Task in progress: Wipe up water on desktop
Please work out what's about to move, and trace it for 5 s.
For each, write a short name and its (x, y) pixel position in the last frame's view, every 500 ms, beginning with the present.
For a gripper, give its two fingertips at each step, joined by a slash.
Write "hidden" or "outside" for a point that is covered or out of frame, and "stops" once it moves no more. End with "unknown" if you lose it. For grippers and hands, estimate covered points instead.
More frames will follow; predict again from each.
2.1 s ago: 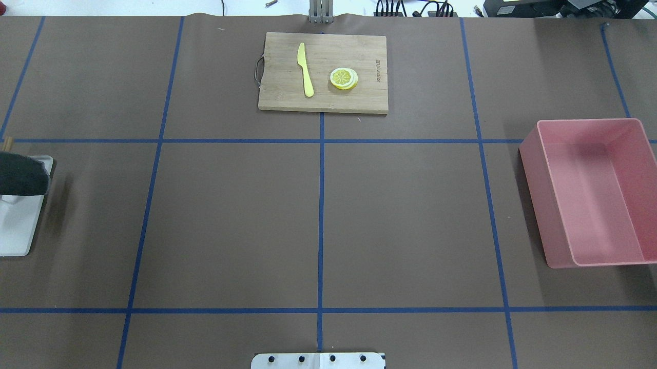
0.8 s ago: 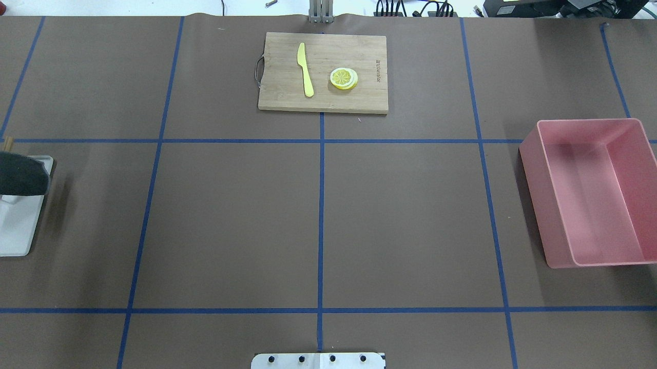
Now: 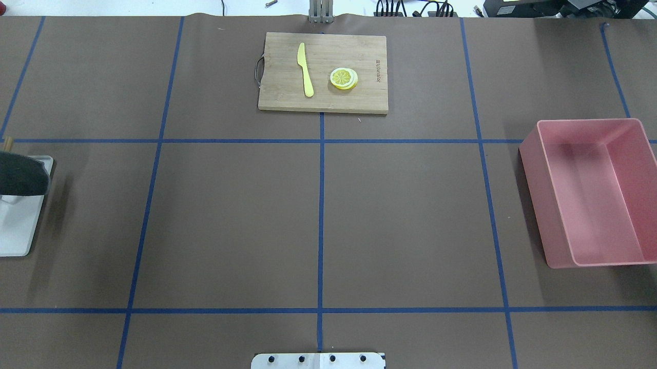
dark gray cloth: (20, 174) (20, 174) (20, 174) (20, 174) (20, 174) (20, 173) (20, 161) (29, 127) (87, 121) (154, 121) (206, 117)
robot's left gripper: outside outside outside outside outside outside outside outside (41, 84)/(42, 84) (131, 96)/(132, 96) (203, 92)/(204, 91)
robot's right gripper: outside outside outside outside outside outside outside outside outside (653, 108)/outside (549, 97)/(581, 87)

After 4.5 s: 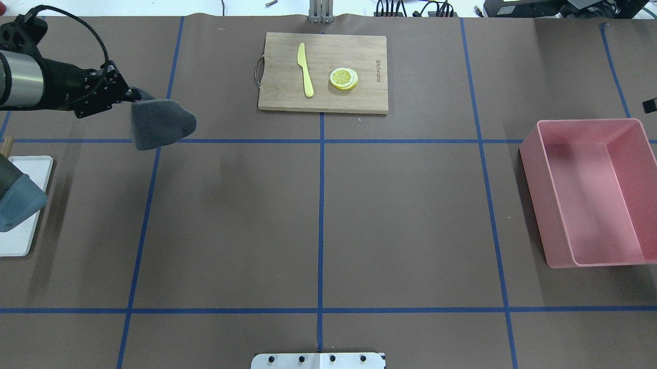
dark gray cloth: (160, 121) (211, 117) (262, 113) (293, 111) (307, 113) (345, 145) (348, 157) (347, 160) stops
robot's left gripper: (137, 96)/(137, 95) (211, 92)/(212, 91) (260, 88)/(260, 87) (282, 80)/(282, 79) (306, 89)/(307, 88) (336, 113)/(336, 112) (342, 127)/(343, 126) (343, 135)/(344, 133) (338, 148)/(339, 146) (337, 150)/(337, 149) (330, 152)/(330, 151)
robot's right gripper: (644, 107)/outside (540, 96)/(571, 87) (455, 105)/(491, 96) (386, 135)/(426, 122) (349, 167)/(390, 151) (346, 171)/(386, 155) (347, 170)/(384, 155) (349, 167)/(382, 154) (350, 164)/(378, 153) (354, 159)/(369, 154) (362, 155)/(363, 155)

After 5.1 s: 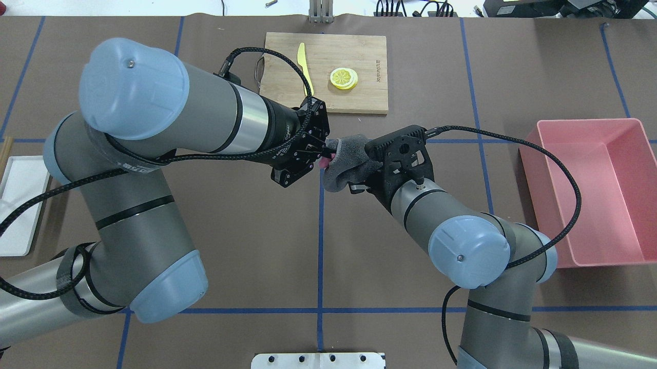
dark gray cloth: (348, 162) (349, 164) (349, 166) (352, 167) (360, 168) (370, 167) (395, 172) (428, 181) (457, 179) (444, 172) (401, 172)
robot's left gripper: (329, 152)/(330, 151) (312, 151)/(312, 150) (261, 137)/(271, 126) (177, 124)/(213, 103) (102, 99)/(147, 106) outside/(10, 83) outside outside stops
robot's right gripper: (362, 155)/(363, 155) (364, 154)/(366, 153) (365, 152)/(366, 152) (370, 152)/(371, 151) (372, 153)/(374, 152) (381, 152)/(382, 152) (408, 151)/(409, 150) (472, 164)/(474, 163) (496, 165)/(497, 165) (457, 161)/(458, 160) (386, 179)/(387, 179)

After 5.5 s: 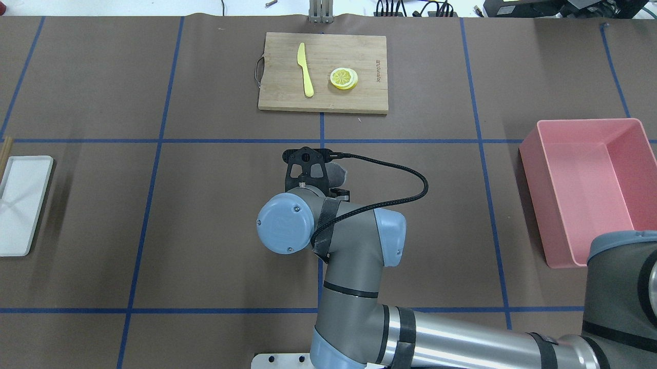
dark gray cloth: (325, 186) (377, 184) (429, 182) (425, 189) (408, 199) (380, 185) (408, 159) (435, 133) (519, 120) (612, 139) (601, 169)
robot's right gripper: (323, 192)/(324, 192) (374, 186)/(375, 186) (467, 170)/(468, 170) (521, 174)/(522, 173) (423, 181)/(424, 180) (334, 187)/(335, 188) (346, 165)/(347, 165) (433, 130)/(435, 130) (567, 109)/(568, 109) outside outside

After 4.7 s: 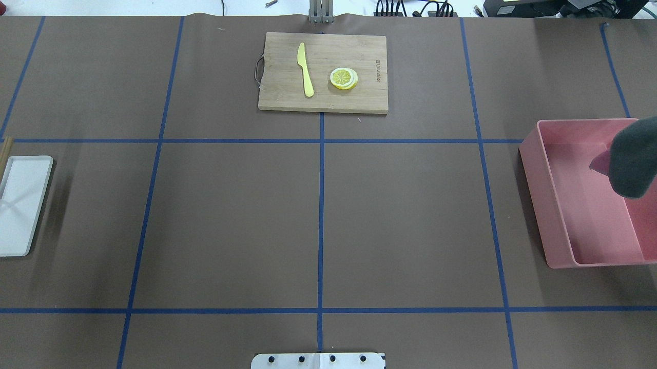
dark gray cloth: (631, 157) (584, 176) stops

